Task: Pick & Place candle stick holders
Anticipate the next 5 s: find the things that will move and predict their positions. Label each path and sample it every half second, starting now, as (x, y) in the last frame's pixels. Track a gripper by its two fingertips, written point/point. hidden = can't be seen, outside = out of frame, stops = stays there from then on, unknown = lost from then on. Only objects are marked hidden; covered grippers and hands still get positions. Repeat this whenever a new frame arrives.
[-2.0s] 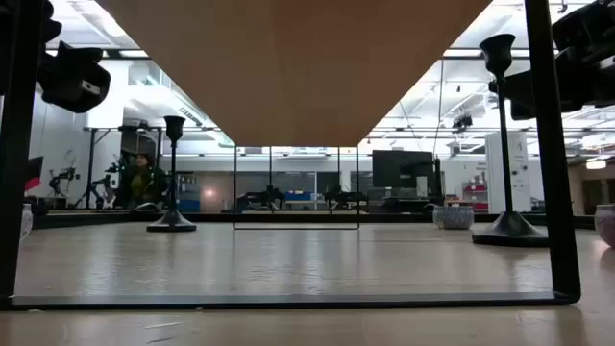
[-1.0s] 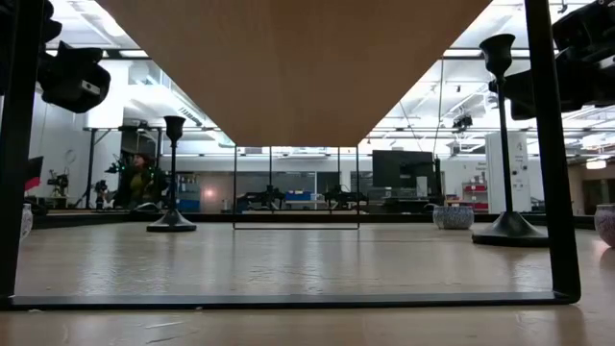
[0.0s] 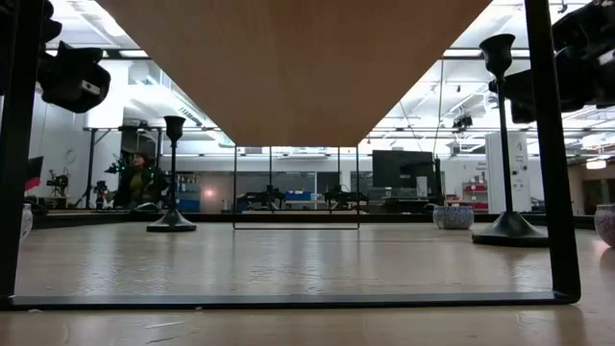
black candlestick holder: (506, 141) (506, 141) (506, 141) (506, 141) (506, 141) (506, 141) (506, 141) (508, 138) (494, 107) (450, 40) (389, 24)
robot's right gripper: (492, 88)/(492, 88) (492, 87)/(492, 87) (514, 113)/(513, 114) (520, 112)/(503, 124) (509, 95)/(491, 107) (511, 88)/(495, 99) (501, 92)/(485, 102) (495, 94)/(491, 97) (488, 66)/(487, 66) (443, 13)/(442, 13) (387, 11)/(387, 11)

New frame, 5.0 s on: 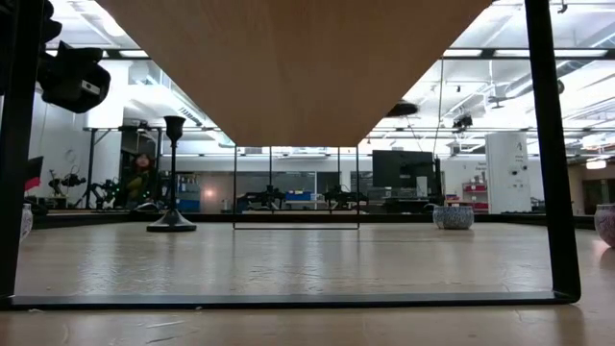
robot's right gripper: (387, 11)/(387, 11) (348, 28)/(348, 28) (342, 46)/(342, 46) (342, 46)/(342, 46) (342, 48)/(342, 50) (345, 54)/(344, 63) (360, 60)/(358, 69) (401, 59)/(397, 67) (451, 66)/(451, 67) (482, 66)/(482, 66) (487, 87)/(487, 87)

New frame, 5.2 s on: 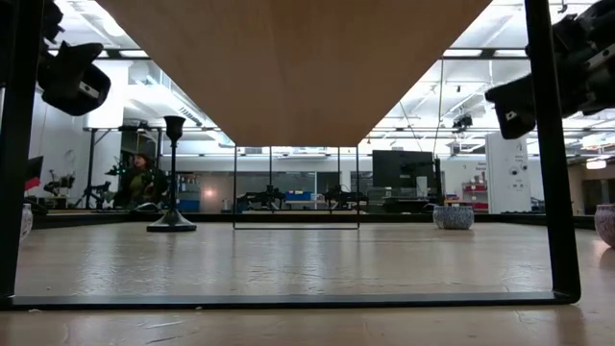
robot's left gripper: (123, 61)/(92, 39) (123, 62)/(93, 41) (127, 0)/outside (157, 65)/(147, 47) (161, 104)/(160, 98) (161, 122)/(164, 118) (165, 117)/(168, 113) (161, 134)/(165, 133) (167, 151)/(172, 151) (179, 150)/(185, 151) (187, 150)/(193, 151)
robot's right gripper: (488, 95)/(488, 95) (491, 110)/(491, 110) stops

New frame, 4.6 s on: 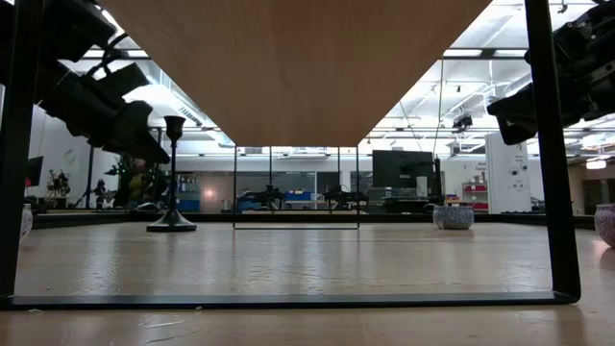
black candlestick holder: (173, 174) (176, 174) (174, 174) (173, 174) (177, 166) (188, 138) (203, 101) (216, 73) hidden hidden hidden
robot's left gripper: (182, 149)/(188, 149) (190, 149)/(197, 150) (193, 145)/(200, 145) (196, 142)/(201, 142) (198, 141)/(199, 141) (216, 107)/(216, 107) (227, 66)/(228, 66) (232, 39)/(233, 39) (238, 26)/(238, 26) (262, 32)/(263, 31) (288, 41)/(289, 41)

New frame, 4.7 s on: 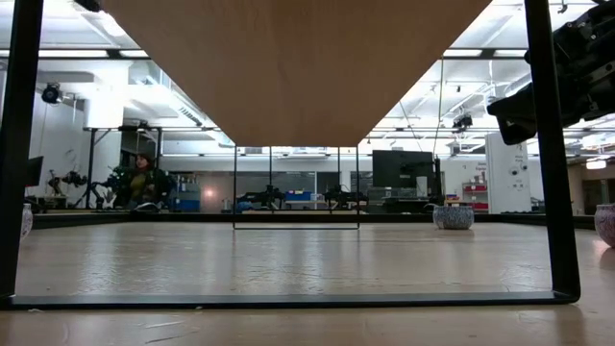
robot's left gripper: (271, 39)/(272, 39) (294, 47)/(295, 46) (301, 54)/(302, 53) (301, 57)/(302, 56) (301, 58)/(303, 57) (302, 58)/(305, 56) (303, 68)/(307, 65) (295, 68)/(303, 63) (271, 45)/(277, 37) (245, 36)/(246, 24) (188, 14)/outside

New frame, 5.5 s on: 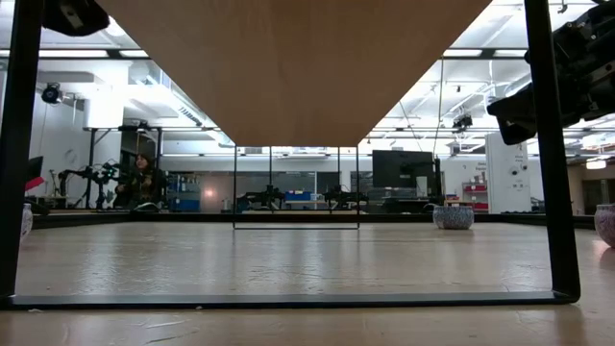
robot's left gripper: (116, 2)/outside (72, 5)/outside (139, 12)/outside (127, 21)/outside (63, 9)/outside (57, 16)/outside outside outside outside outside outside

